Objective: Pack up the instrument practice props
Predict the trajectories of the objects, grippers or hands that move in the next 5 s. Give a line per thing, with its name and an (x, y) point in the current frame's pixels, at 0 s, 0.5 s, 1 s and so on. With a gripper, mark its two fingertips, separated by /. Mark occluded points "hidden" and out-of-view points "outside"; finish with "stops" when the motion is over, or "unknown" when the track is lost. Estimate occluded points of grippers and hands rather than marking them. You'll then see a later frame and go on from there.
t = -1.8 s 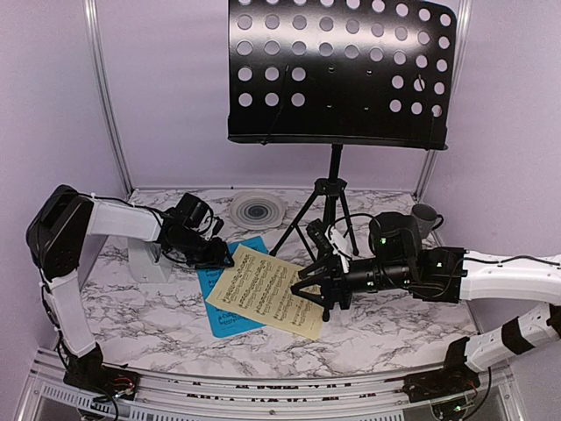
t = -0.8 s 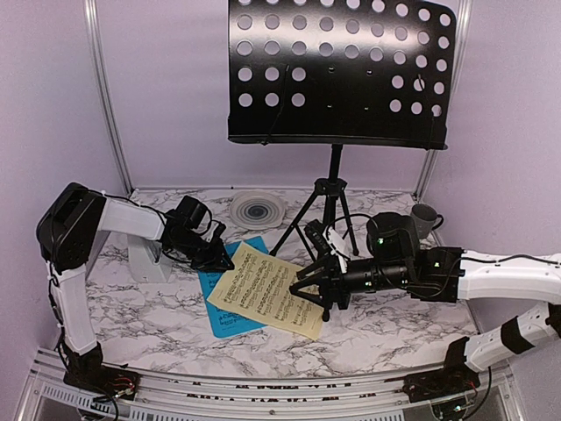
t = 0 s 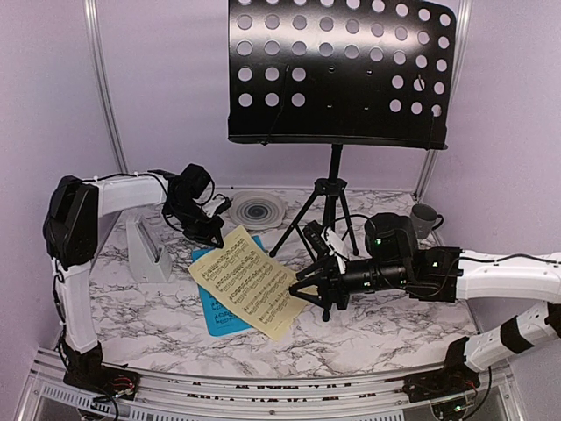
robot's left gripper: (221, 247)/(221, 247) (219, 236)/(219, 236) (210, 233)/(223, 241) (205, 201)/(233, 218) (204, 205)/(238, 223) (166, 235)/(199, 239) (183, 249)/(207, 252) (208, 271)/(219, 274) (230, 293)/(230, 293) (240, 312)/(240, 312) (237, 318)/(237, 318)
robot's right gripper: (290, 291)/(296, 279) (288, 290)/(294, 278) (282, 287)/(289, 276) (280, 285)/(287, 272) (285, 276)/(293, 263) (278, 283)/(287, 271) (264, 292)/(273, 282) (263, 294)/(265, 292) (265, 300)/(265, 300) (267, 312)/(268, 312) (269, 323)/(269, 323)

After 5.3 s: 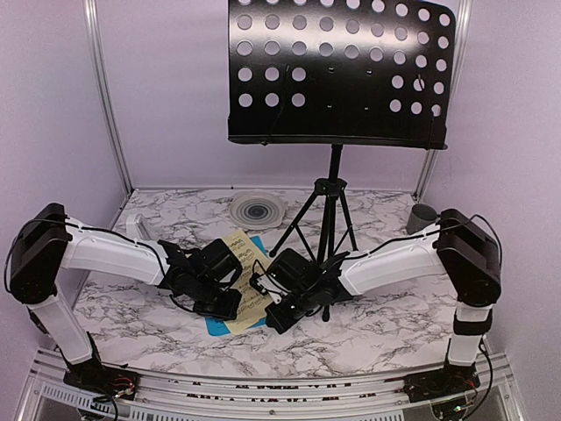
yellow sheet music: (239, 281) (237, 270) stops
blue sheet music: (237, 285) (234, 276) (232, 275) stops
white metronome: (147, 252) (147, 252) (147, 252) (147, 252) (147, 252) (147, 251) (147, 251) (149, 246) (153, 240) (155, 235) (157, 233)
robot's left gripper: (234, 317)/(234, 317) (228, 305)/(228, 305) (224, 299)/(224, 299) (211, 276)/(212, 276) (158, 292)/(186, 290) (140, 295)/(164, 288) (138, 292)/(155, 284) (144, 282)/(157, 273) (150, 268)/(163, 260) (151, 262)/(165, 253) (165, 262)/(179, 254)
robot's right gripper: (268, 325)/(268, 325) (258, 312)/(258, 312) (258, 308)/(258, 308) (253, 294)/(254, 294) (256, 300)/(256, 300) (255, 298)/(255, 298) (258, 295)/(258, 295) (264, 290)/(264, 290) (268, 287)/(268, 287) (280, 296)/(280, 296) (303, 263)/(304, 263)

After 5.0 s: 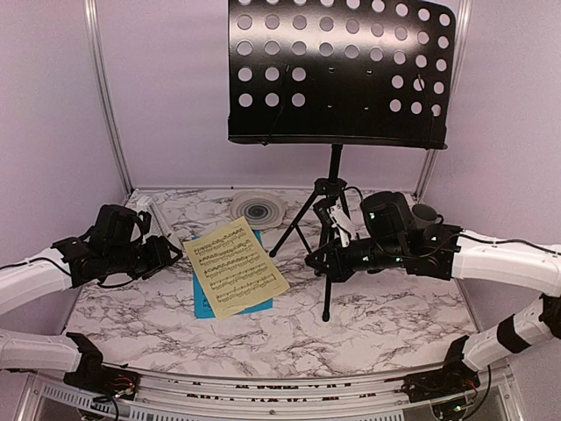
black perforated music stand: (337, 145) (337, 145) (337, 145) (338, 143) (338, 143) (340, 146) (343, 149) (344, 153) (341, 155) (347, 152) (354, 152)
robot's left gripper: (167, 262)/(181, 254) (223, 244)/(239, 244) (273, 217)/(286, 232) (293, 205)/(304, 219) (293, 206)/(301, 220) (288, 212)/(294, 226) (290, 218)/(295, 232) (294, 231)/(297, 245) (301, 239)/(303, 247) (307, 239)/(308, 244) (315, 243)/(317, 247)
robot's right gripper: (307, 260)/(308, 260) (332, 240)/(342, 236) (325, 237)/(332, 235) (323, 233)/(330, 232) (332, 224)/(342, 223) (327, 233)/(333, 232) (332, 241)/(336, 240) (332, 251)/(335, 249) (334, 251)/(336, 249) (342, 242)/(353, 237) (352, 234)/(364, 229)

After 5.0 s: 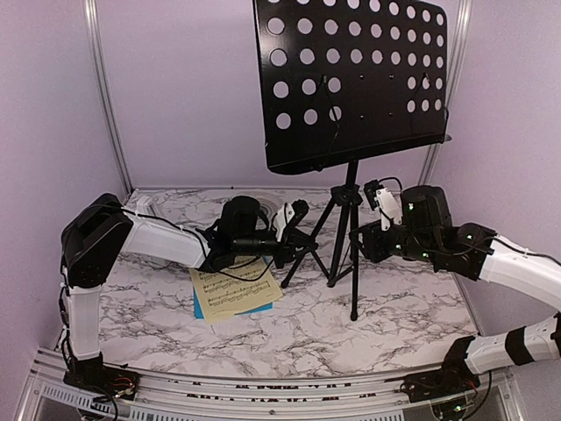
black perforated music stand: (354, 152) (358, 152) (360, 154) (361, 155) (362, 156) (363, 156) (367, 158) (367, 158) (370, 157) (373, 154) (369, 152)
robot's left gripper: (314, 243)/(316, 247) (319, 248)/(322, 252) (321, 249)/(324, 253) (322, 252)/(324, 256) (323, 254)/(326, 258) (325, 255)/(327, 259) (326, 253)/(334, 265) (330, 244)/(338, 256) (334, 243)/(337, 248) (336, 240)/(338, 243) (332, 242)/(334, 245)
robot's right gripper: (351, 235)/(364, 230) (360, 227)/(373, 222) (364, 223)/(378, 216) (373, 212)/(390, 207) (368, 195)/(383, 188) (366, 181)/(380, 174) (378, 210)/(392, 200) (370, 242)/(382, 236) (365, 255)/(372, 251) (365, 252)/(367, 250) (369, 254)/(372, 252)

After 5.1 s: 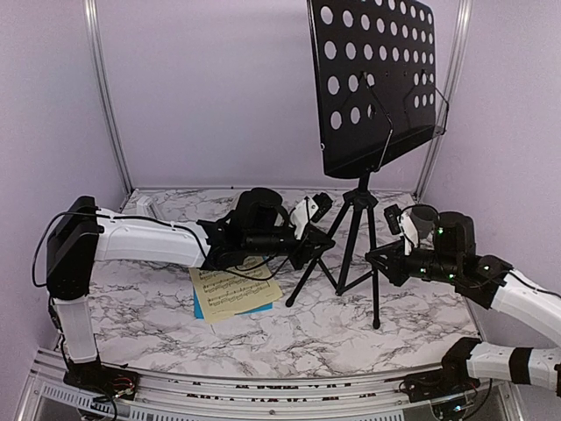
black perforated music stand: (368, 152) (363, 153) (358, 154) (355, 156) (358, 162) (364, 172) stops
robot's left gripper: (330, 243)/(333, 246) (327, 244)/(329, 248) (318, 249)/(320, 252) (315, 249)/(317, 253) (312, 252)/(314, 256) (307, 261)/(309, 265) (304, 267)/(306, 271) (290, 274)/(296, 287) (298, 254)/(308, 271) (316, 255)/(330, 273) (324, 257)/(345, 274)
robot's right gripper: (368, 255)/(371, 253) (370, 258)/(373, 256) (359, 264)/(362, 262) (361, 266)/(364, 264) (363, 278)/(367, 277) (367, 289)/(371, 288) (369, 294)/(375, 293) (373, 275)/(387, 274) (376, 253)/(390, 251) (368, 204)/(381, 198) (359, 200)/(366, 191)

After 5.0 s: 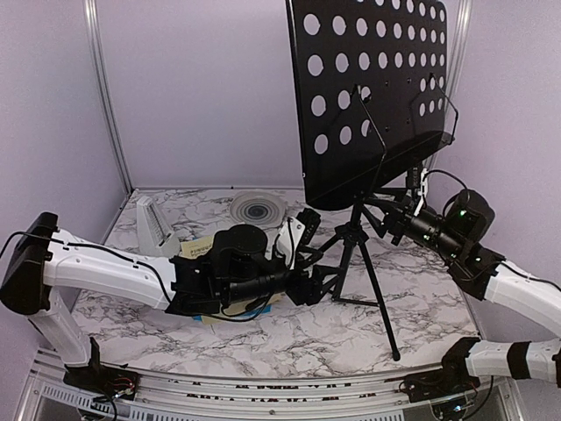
robot's left gripper: (323, 256)/(344, 274) (329, 261)/(349, 265) (333, 266)/(350, 257) (332, 252)/(346, 242) (334, 251)/(345, 244) (336, 247)/(343, 241) (339, 245)/(340, 242) (334, 257)/(345, 242) (334, 250)/(344, 236) (335, 246)/(340, 236) (337, 242)/(339, 238)
robot's right gripper: (358, 200)/(367, 190) (356, 194)/(359, 190) (350, 196)/(353, 192) stops

